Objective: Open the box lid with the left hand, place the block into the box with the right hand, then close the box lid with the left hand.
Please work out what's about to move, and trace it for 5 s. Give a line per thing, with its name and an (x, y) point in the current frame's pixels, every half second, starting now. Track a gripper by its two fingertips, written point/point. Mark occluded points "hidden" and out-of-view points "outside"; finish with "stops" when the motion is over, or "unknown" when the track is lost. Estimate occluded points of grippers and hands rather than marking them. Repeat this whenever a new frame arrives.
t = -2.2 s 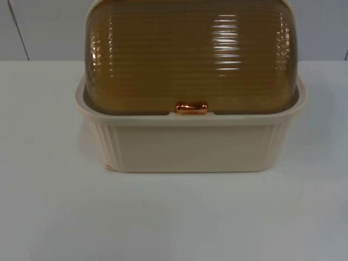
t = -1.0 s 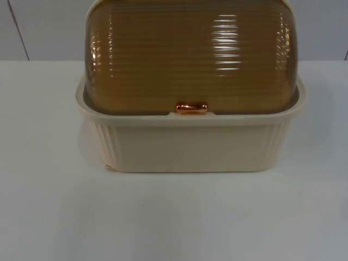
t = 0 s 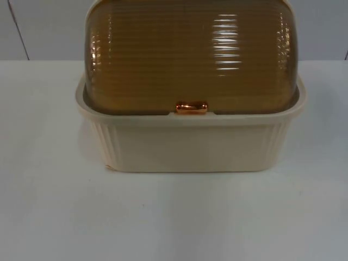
robot's left gripper: outside outside outside/(167, 46) (201, 66)/(198, 128) (206, 75)/(198, 137) (204, 118)/(200, 151) (192, 123)/(191, 123) (189, 110)/(189, 110) (193, 125)/(193, 125) (197, 117)/(197, 117) (194, 119)/(194, 119)

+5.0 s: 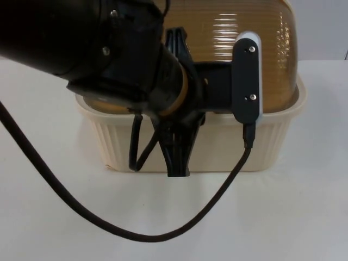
translucent amber box lid: (191, 55) (191, 54) (191, 49) (191, 38) (191, 21) (191, 16) (191, 17) (191, 18) stops
robot's left gripper: (194, 119)/(194, 119) (193, 118)/(193, 118) (191, 111)/(191, 111) (200, 89)/(200, 89) (188, 44)/(188, 44) (173, 30)/(173, 30) outside outside stops

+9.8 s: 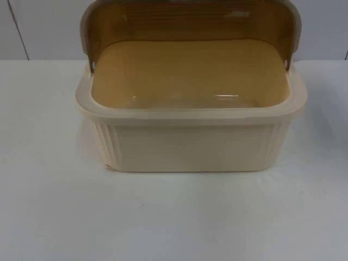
red block: hidden hidden hidden hidden (243, 30) (227, 55) (231, 87) (251, 110) stops
robot's right gripper: outside outside outside outside (230, 39)/(256, 31) (211, 75)/(234, 67) (207, 77)/(241, 64) (209, 70)/(253, 52) outside outside outside

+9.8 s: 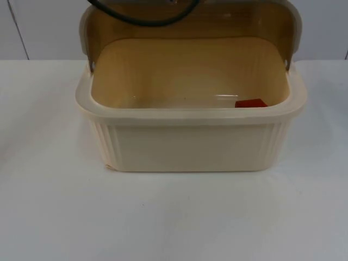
translucent amber box lid: (191, 20) (191, 17) (191, 34) (191, 47) (191, 51) (191, 54) stops
robot's left gripper: outside outside (193, 13)/(193, 13) (208, 86)/(208, 86) (211, 64)/(211, 64) outside outside outside outside outside outside

